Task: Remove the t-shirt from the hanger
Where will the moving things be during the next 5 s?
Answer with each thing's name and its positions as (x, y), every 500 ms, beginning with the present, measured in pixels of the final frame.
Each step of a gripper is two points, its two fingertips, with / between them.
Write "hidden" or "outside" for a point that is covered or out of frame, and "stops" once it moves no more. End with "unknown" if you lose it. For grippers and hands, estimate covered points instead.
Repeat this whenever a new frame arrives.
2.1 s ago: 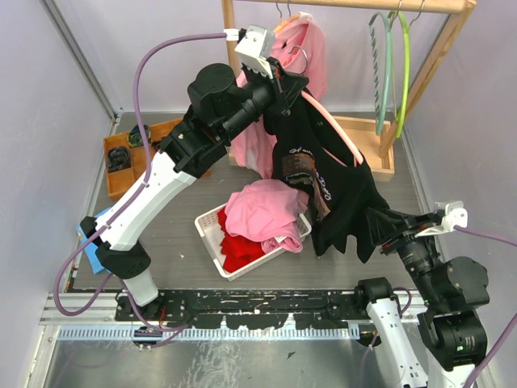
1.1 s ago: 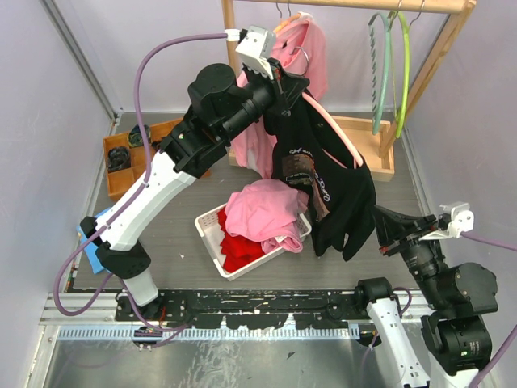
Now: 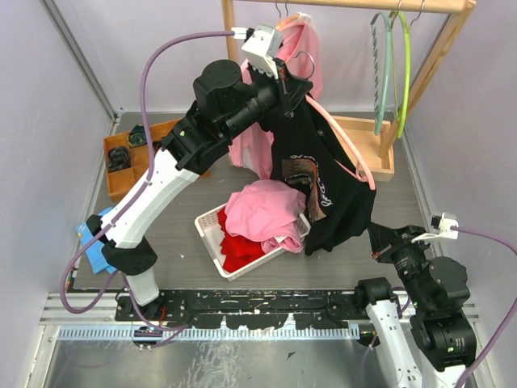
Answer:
black t-shirt: (320, 171) (317, 175) (311, 183) (311, 191) (312, 196) (314, 196) (316, 196) (317, 196) (318, 196) (320, 195) (323, 195)
pink plastic hanger: (317, 118) (322, 120) (327, 144) (334, 165) (341, 176) (346, 176) (350, 176) (354, 176) (358, 180) (362, 184) (368, 188)
robot's left gripper: (310, 80)/(310, 80) (312, 78)/(312, 78) (321, 102)/(321, 102) (325, 129)/(325, 129) (346, 138)/(346, 138) (351, 138)/(351, 138) (355, 136)/(355, 136) (358, 137)/(358, 137) (358, 137)/(359, 138) (343, 132)/(361, 148) (323, 149)/(341, 166)
robot's right gripper: (370, 220)/(370, 220) (369, 225)/(369, 225) (381, 217)/(395, 220) (398, 197)/(421, 198) (371, 179)/(393, 176) (363, 184)/(384, 181) (362, 186)/(379, 183) (363, 183)/(375, 181) (363, 184)/(367, 183) (369, 184)/(373, 183) (376, 187)/(380, 186)

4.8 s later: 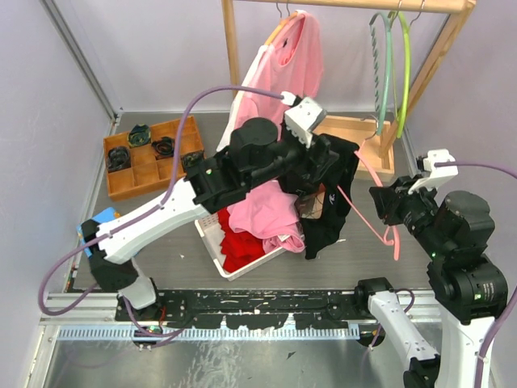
black t-shirt: (322, 192) (326, 197) (327, 193) (323, 187) (313, 177) (301, 169) (256, 136) (229, 136) (225, 143) (236, 175) (244, 204)
pink plastic hanger: (365, 186) (371, 192) (371, 189) (377, 185) (392, 176) (400, 173) (392, 179) (389, 179) (387, 179) (378, 177) (371, 175)
robot's left gripper: (321, 138)/(340, 155) (333, 164)/(349, 180) (338, 163)/(338, 163) (307, 113)/(307, 113) (295, 106)/(295, 106) (290, 105)/(290, 105) (209, 62)/(209, 62) (180, 63)/(180, 63) (168, 64)/(168, 64) (217, 114)/(217, 114) (248, 151)/(248, 151)
robot's right gripper: (373, 185)/(377, 184) (380, 187)/(384, 186) (380, 187)/(384, 186) (388, 188)/(393, 188) (415, 194)/(419, 193) (415, 188)/(420, 188) (408, 187)/(413, 187) (406, 187)/(410, 188) (404, 187)/(408, 187) (398, 185)/(402, 185) (390, 183)/(395, 183)

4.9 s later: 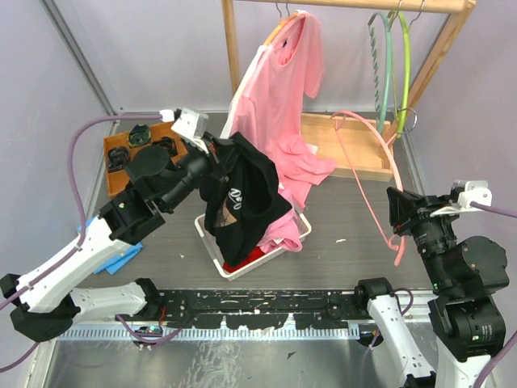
black t-shirt: (242, 200) (252, 221) (250, 226) stops
pink plastic hanger: (372, 176) (365, 168) (358, 158) (356, 140) (362, 108) (364, 84) (364, 66) (373, 68) (372, 68) (371, 67) (364, 63)
robot's left gripper: (244, 142)/(244, 142) (254, 194)/(254, 194) (249, 225)/(249, 225) (249, 229)/(250, 229) (230, 224)/(248, 233) (211, 217)/(228, 227) (203, 214)/(219, 224) (205, 213)/(222, 222) (199, 206)/(219, 215) (203, 192)/(224, 202) (193, 191)/(214, 201)
robot's right gripper: (391, 184)/(396, 184) (384, 175)/(388, 175) (375, 162)/(378, 162) (371, 140)/(374, 140) (376, 107)/(380, 107) (380, 79)/(384, 79) (372, 66)/(376, 66) (367, 67)/(379, 68) (384, 53)/(408, 55) (310, 63)/(332, 61) (260, 64)/(288, 67)

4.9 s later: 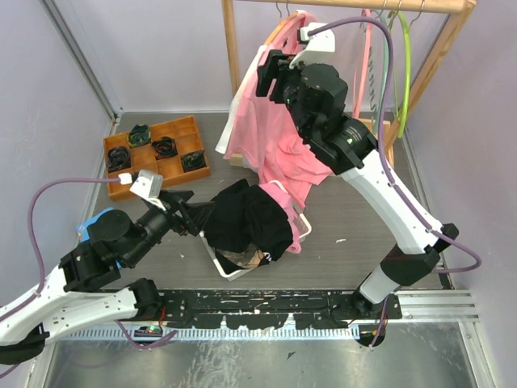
pink plastic hanger: (364, 63) (365, 63) (366, 63) (370, 65) (371, 66) (368, 66) (369, 65) (377, 65) (377, 63) (374, 62) (375, 59)
pink t-shirt: (279, 109) (279, 109) (281, 110) (285, 112) (291, 114) (297, 116) (300, 116) (308, 116) (316, 117) (323, 139) (329, 160)
pink plastic hanger: (284, 44) (284, 44) (285, 45) (287, 46) (289, 48) (293, 50) (300, 50) (317, 50) (332, 54) (336, 87) (341, 112)
robot's left gripper: (195, 191)/(216, 201) (182, 194)/(202, 203) (177, 194)/(198, 204) (176, 194)/(197, 204) (176, 194)/(197, 204) (180, 194)/(202, 204) (182, 194)/(203, 204) (193, 191)/(216, 201) (198, 186)/(221, 197) (201, 171)/(226, 184) (247, 145)/(274, 162)
robot's right gripper: (260, 66)/(287, 68) (253, 61)/(279, 66) (254, 67)/(280, 73) (263, 68)/(289, 74) (281, 73)/(303, 79) (298, 74)/(303, 75) (304, 72)/(309, 73) (320, 64)/(326, 65) (333, 72)/(339, 73) (340, 110)/(346, 110) (352, 143)/(357, 143)

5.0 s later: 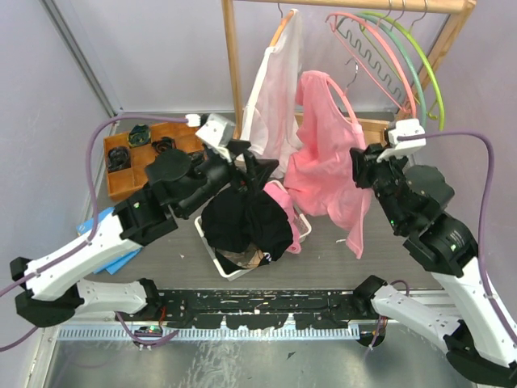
pink t-shirt: (330, 162) (334, 167) (337, 170) (339, 171) (339, 171) (339, 172) (338, 173) (338, 174) (337, 172) stops
pink plastic hanger: (342, 115) (348, 123) (353, 127) (355, 128) (355, 129) (355, 129) (354, 129) (353, 129) (351, 127) (350, 126) (347, 126)
robot's left gripper: (253, 143)/(280, 160) (291, 119)/(320, 134) (307, 100)/(337, 112) (321, 102)/(350, 113) (323, 102)/(352, 111) (322, 102)/(351, 111) (322, 98)/(349, 106) (329, 98)/(346, 103) (341, 102)/(341, 102) (349, 137)/(349, 137) (325, 119)/(353, 141)
robot's right gripper: (353, 147)/(358, 146) (360, 160)/(365, 159) (365, 164)/(370, 163) (367, 165)/(372, 164) (367, 165)/(372, 164) (366, 166)/(371, 165) (365, 166)/(370, 165) (363, 166)/(368, 165) (363, 165)/(368, 164) (361, 160)/(366, 159) (359, 162)/(364, 160)

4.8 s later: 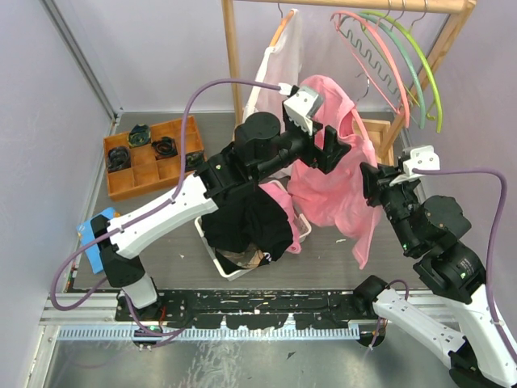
pink t-shirt: (334, 168) (332, 174) (329, 179) (329, 182) (328, 181) (326, 173) (324, 165) (322, 164) (321, 163) (319, 160) (318, 156)
pink plastic hanger: (350, 124) (340, 130) (333, 135) (333, 137) (329, 133) (326, 126) (323, 119) (319, 115) (318, 113) (317, 111) (316, 107)
robot's left gripper: (325, 126)/(352, 145) (329, 107)/(356, 131) (343, 110)/(360, 126) (345, 115)/(345, 115) (338, 111)/(338, 111) (321, 76)/(321, 76) (316, 76)/(316, 76) (309, 70)/(309, 70) (307, 70)/(307, 70) (304, 65)/(304, 65) (297, 57)/(297, 57)
robot's right gripper: (361, 160)/(366, 159) (352, 165)/(357, 163) (348, 169)/(353, 167) (349, 172)/(353, 170) (346, 167)/(370, 160) (349, 183)/(373, 177) (360, 190)/(361, 190) (355, 197)/(355, 197) (358, 192)/(371, 189) (361, 189)/(361, 189) (344, 196)/(348, 196)

